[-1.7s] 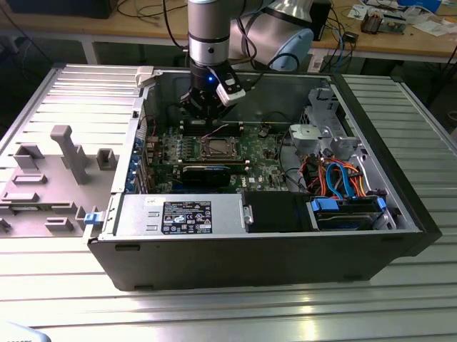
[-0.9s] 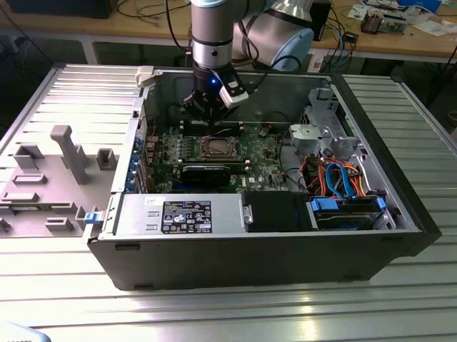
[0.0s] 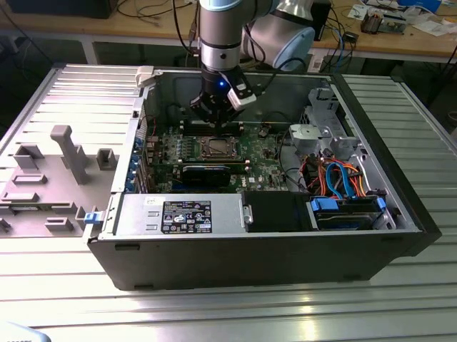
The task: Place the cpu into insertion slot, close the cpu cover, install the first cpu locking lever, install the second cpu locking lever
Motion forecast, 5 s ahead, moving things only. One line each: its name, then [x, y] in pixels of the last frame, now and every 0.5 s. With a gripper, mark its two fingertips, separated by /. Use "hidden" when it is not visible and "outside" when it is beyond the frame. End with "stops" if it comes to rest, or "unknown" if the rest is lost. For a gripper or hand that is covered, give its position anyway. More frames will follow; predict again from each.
gripper: [217, 135]/[217, 135] [220, 135]/[219, 135] [222, 136]/[222, 136] [224, 136]/[223, 136] [224, 136]/[223, 136] [224, 135]/[224, 135] [224, 135]/[224, 135] [225, 138]/[224, 138] [225, 140]/[225, 140] stops

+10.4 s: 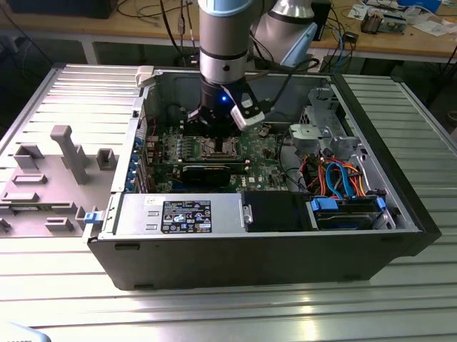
gripper: [220, 149]/[219, 149] [206, 155]/[205, 155] [204, 157]/[203, 157] [202, 157]/[201, 157] [200, 154]/[200, 154] [202, 150]/[202, 150] [207, 149]/[207, 150] [209, 149]/[209, 149] [209, 148]/[208, 148] [209, 144]/[209, 144] [210, 144]/[210, 144]

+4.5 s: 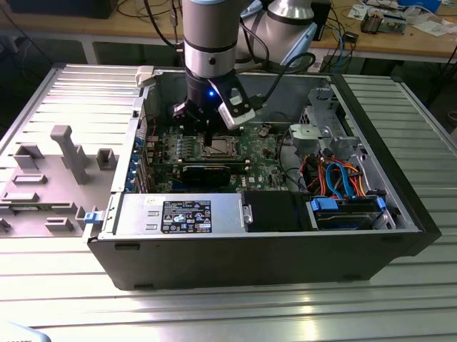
gripper: [209, 144]/[209, 144] [210, 144]/[210, 144] [211, 145]/[211, 145] [211, 146]/[211, 147] [207, 150]/[207, 150] [203, 154]/[202, 154] [199, 158]/[199, 158] stops

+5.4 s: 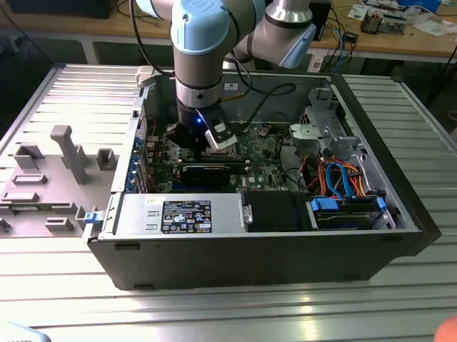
gripper: [198, 157]/[198, 157] [198, 157]/[198, 157] [198, 157]/[198, 157] [198, 158]/[198, 158] [201, 155]/[201, 155] [208, 154]/[207, 154] [215, 153]/[215, 153] [221, 152]/[221, 152] [222, 151]/[222, 151] [222, 146]/[222, 146] [222, 141]/[222, 141]

